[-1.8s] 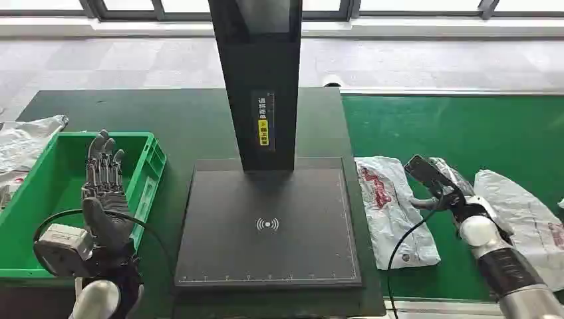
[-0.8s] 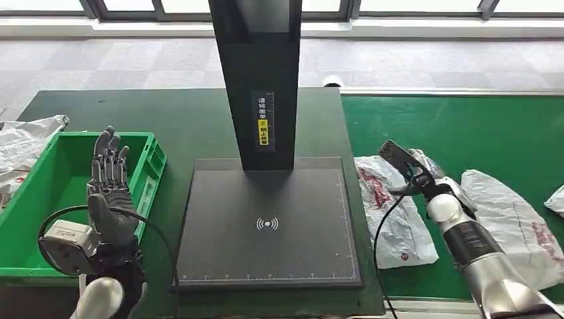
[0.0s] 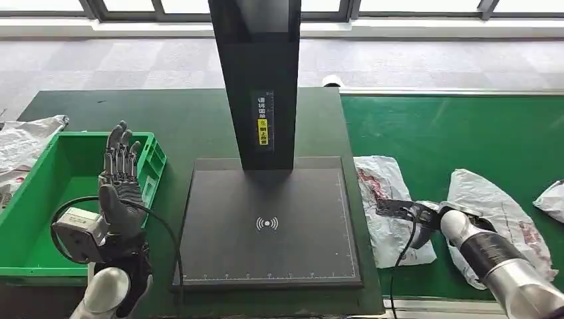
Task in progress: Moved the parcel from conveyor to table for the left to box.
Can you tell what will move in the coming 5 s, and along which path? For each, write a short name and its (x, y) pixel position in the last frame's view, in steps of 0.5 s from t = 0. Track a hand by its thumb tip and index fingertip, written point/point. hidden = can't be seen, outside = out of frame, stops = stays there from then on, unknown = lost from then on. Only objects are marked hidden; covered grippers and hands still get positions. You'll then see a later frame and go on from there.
white parcel bag with red logo: (392, 212) (389, 212) (387, 212) (379, 211) (374, 214) (372, 218) (387, 195) (419, 131) (469, 174) (493, 218) (485, 206)
plump white parcel bag: (497, 227) (490, 227) (483, 226) (471, 226) (460, 225) (451, 224) (444, 225) (438, 229) hidden hidden hidden
long white parcel bag with red logo: (558, 208) (558, 209) (558, 212) (556, 214) (553, 217) (551, 218) (549, 220) (548, 223) hidden hidden hidden
left robot hand: (105, 188)/(115, 129) (106, 187)/(115, 129) (106, 190)/(117, 130) (108, 192)/(119, 133) (105, 194)/(117, 134) (103, 196)/(116, 135) (100, 199)/(113, 138) (93, 209)/(106, 146) (90, 213)/(102, 151) stops
right robot hand: (414, 246)/(412, 204) (419, 250)/(416, 207) (403, 246)/(401, 203) (379, 247)/(375, 203) (373, 247)/(368, 208) (372, 247)/(365, 212) (390, 230)/(385, 198) (436, 187)/(437, 161) (481, 213)/(495, 191) (498, 240)/(520, 218) (487, 228)/(507, 207)

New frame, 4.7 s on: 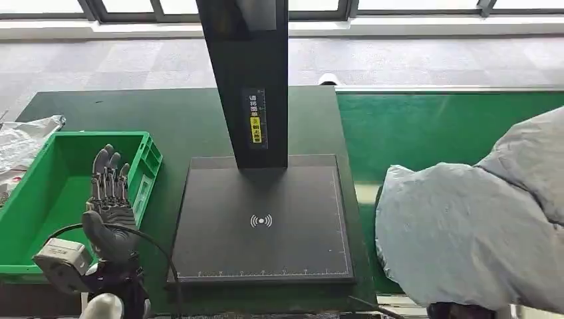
white parcel bag with red logo: (493, 216) (479, 199) (465, 181) (443, 170) (392, 183) (340, 197) (318, 206) (307, 207) (309, 194) (307, 192) (295, 199)
plump white parcel bag: hidden hidden hidden (403, 224) (401, 223) (398, 222) (397, 222) (395, 222) stops
long white parcel bag with red logo: hidden hidden hidden (521, 229) (516, 230) (511, 231) (505, 232) (499, 232) (494, 232) (489, 232) (484, 232)
left robot hand: (89, 214)/(101, 152) (88, 213)/(101, 150) (88, 212)/(100, 149) (90, 211)/(102, 147) (101, 207)/(113, 144) (113, 203)/(123, 140) (119, 200)/(130, 138) (125, 199)/(138, 137) (128, 196)/(140, 135) (128, 193)/(141, 132) (129, 191)/(141, 131)
right robot hand: (498, 238)/(520, 216) (479, 222)/(498, 201) (460, 205)/(476, 186) (437, 192)/(449, 174) (396, 191)/(400, 172) (356, 190)/(352, 170) (335, 191)/(328, 175) (321, 188)/(313, 173) (322, 181)/(314, 161) (318, 179)/(311, 159) (301, 180)/(293, 163)

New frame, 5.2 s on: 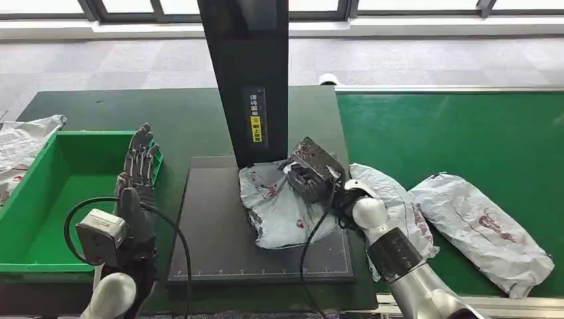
white parcel bag with red logo: (289, 203) (282, 213) (274, 223) (271, 227) stops
long white parcel bag with red logo: (482, 232) (478, 232) (473, 232) (470, 232) (467, 234) (465, 235) (461, 235) (456, 235) (452, 235) stops
left robot hand: (129, 190)/(141, 131) (129, 192)/(141, 132) (129, 193)/(141, 133) (129, 197)/(139, 136) (129, 202)/(135, 141) (129, 208)/(132, 145) (159, 217)/(170, 165) (210, 229)/(236, 194) (252, 237)/(288, 216) (259, 242)/(283, 218) (265, 249)/(276, 225)
right robot hand: (291, 181)/(283, 166) (281, 186)/(280, 155) (272, 192)/(276, 144) (284, 190)/(308, 132) (311, 184)/(362, 119) (337, 177)/(416, 106) (369, 184)/(469, 126) (403, 201)/(521, 170) (432, 215)/(563, 206) (439, 216)/(563, 215) (446, 216)/(563, 225)

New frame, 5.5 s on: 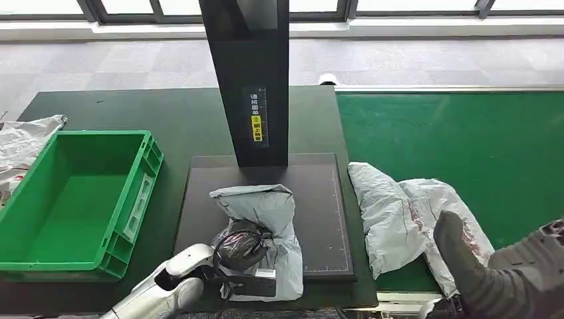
white parcel bag with red logo: (260, 241) (243, 201) (202, 164) (159, 132) (114, 131) (69, 131) (54, 139) (59, 153) (63, 164) (63, 160) (62, 159)
left robot hand: (264, 249)/(269, 233) (244, 214)/(234, 199) (211, 182)/(193, 172) (177, 151)/(156, 141) (129, 142)/(108, 133) (81, 134)/(61, 125) (62, 131)/(37, 115) (62, 132)/(30, 105) (63, 134)/(32, 100) (55, 155)/(60, 111) (37, 186)/(69, 117)
right robot hand: (448, 215)/(563, 225) (455, 219)/(563, 234) (458, 221)/(563, 234) (457, 221)/(563, 232) (450, 216)/(563, 218) (443, 210)/(563, 204) (436, 206)/(563, 191) (428, 203)/(562, 178) (425, 200)/(555, 163) (461, 216)/(544, 159) (502, 244)/(557, 180)

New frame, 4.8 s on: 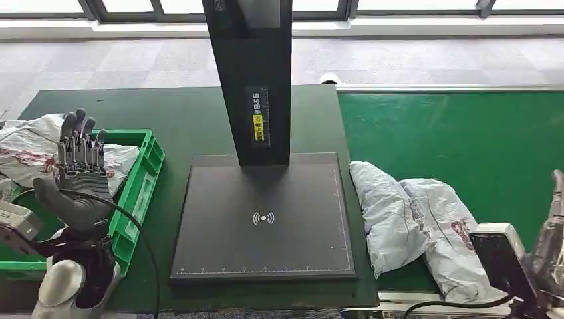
long white parcel bag with red logo: (453, 239) (453, 239) (453, 239) (453, 239) (453, 241) (452, 239) (462, 246) (487, 217) (510, 192) (543, 165) (538, 166)
left robot hand: (40, 182)/(69, 116) (33, 190)/(70, 117) (36, 187)/(71, 113) (36, 183)/(73, 109) (40, 182)/(76, 110) (43, 182)/(79, 110) (45, 182)/(84, 111) (42, 192)/(82, 118) (37, 199)/(78, 124) (36, 198)/(75, 123) (51, 191)/(89, 121)
right robot hand: (502, 242)/(558, 174) (502, 247)/(557, 190) (487, 249)/(524, 195) (457, 263)/(467, 211) (451, 282)/(460, 234) (454, 298)/(449, 253) (451, 293)/(456, 259) (470, 255)/(479, 232) (497, 230)/(511, 213) (537, 226)/(557, 208) (532, 225)/(549, 210)

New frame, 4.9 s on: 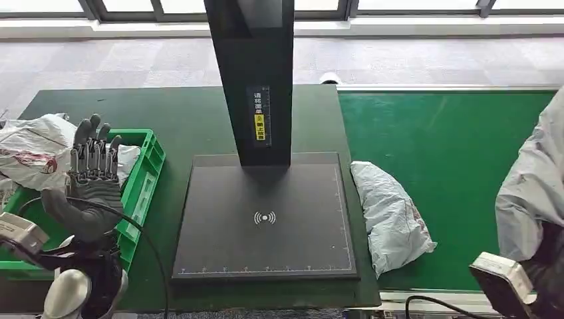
long white parcel bag with red logo: (548, 172) (495, 141) (410, 170) (325, 199) (301, 211) (302, 215) (304, 215) (305, 227) (306, 235) stops
left robot hand: (48, 193)/(85, 122) (67, 182)/(105, 116) (79, 182)/(118, 118) (90, 182)/(131, 120) (95, 181)/(136, 119) (97, 179)/(138, 117) (99, 177)/(140, 116) (108, 168)/(142, 114) (127, 158)/(153, 114) (158, 167)/(186, 123) (208, 200)/(236, 148)
right robot hand: (546, 229)/(563, 216) (476, 210)/(492, 188) (413, 218)/(420, 195) (349, 226)/(348, 203) (331, 227)/(325, 205) (321, 233)/(324, 190) (317, 236)/(333, 172) (319, 228)/(348, 146) (327, 209)/(364, 120) (346, 194)/(415, 104) (406, 218)/(529, 137)

